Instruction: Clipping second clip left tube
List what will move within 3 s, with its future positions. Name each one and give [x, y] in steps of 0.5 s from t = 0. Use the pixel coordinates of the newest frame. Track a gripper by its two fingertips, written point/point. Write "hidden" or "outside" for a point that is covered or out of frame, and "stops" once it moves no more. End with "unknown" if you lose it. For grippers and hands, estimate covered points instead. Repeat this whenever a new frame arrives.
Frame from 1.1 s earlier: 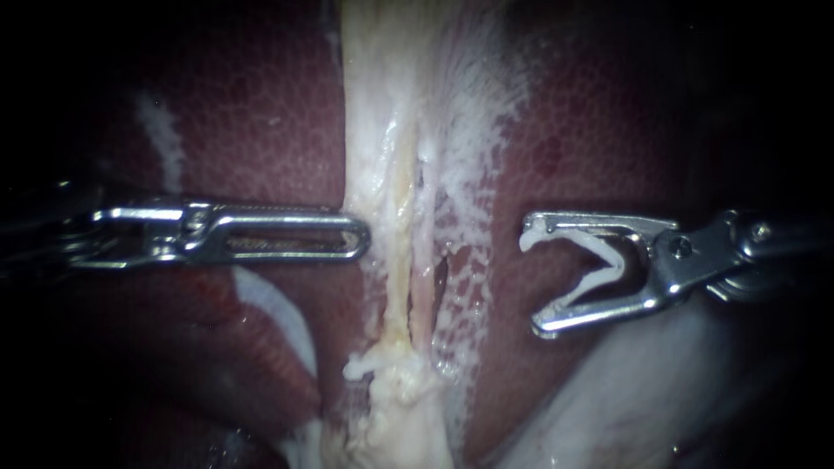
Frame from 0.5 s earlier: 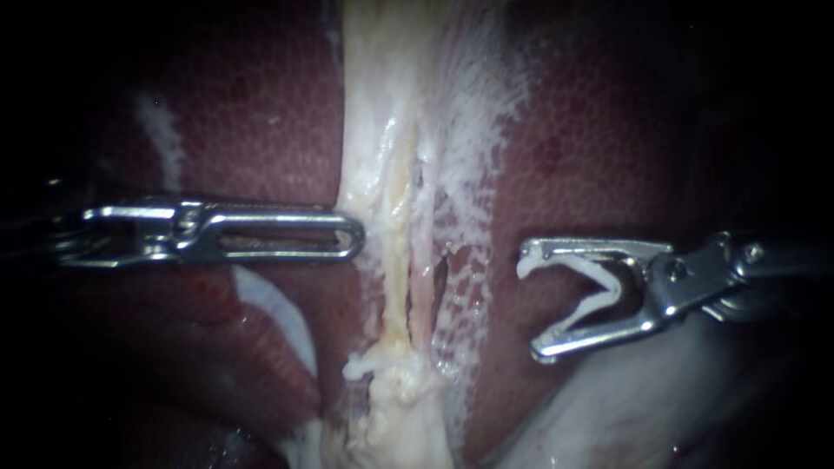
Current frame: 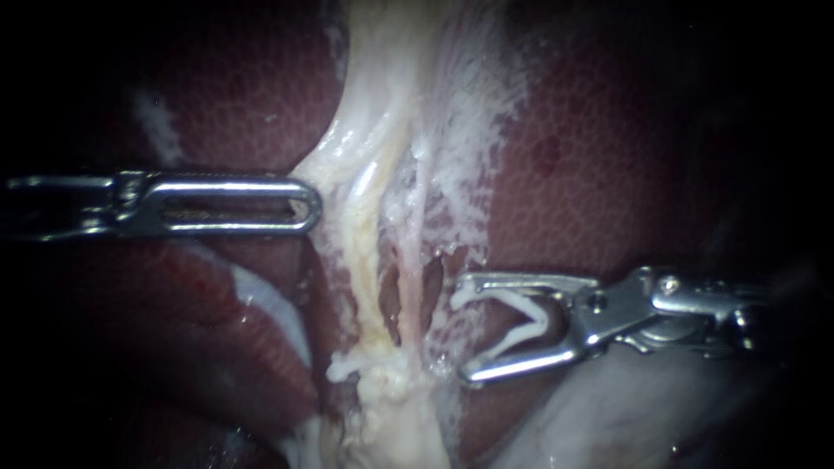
white surgical clip: [503, 324] [431, 343] [401, 347] [383, 356] [351, 360] [352, 347] [353, 335]
left gripper: [321, 202]/[321, 211] [317, 215]/[317, 223] [318, 220]/[318, 228] stops
right gripper: [460, 280]/[464, 379] [387, 306]/[390, 395] [364, 310]/[358, 396] [339, 323]/[349, 410] [306, 328]/[315, 410] [308, 330]/[315, 381] [309, 332]/[314, 352]

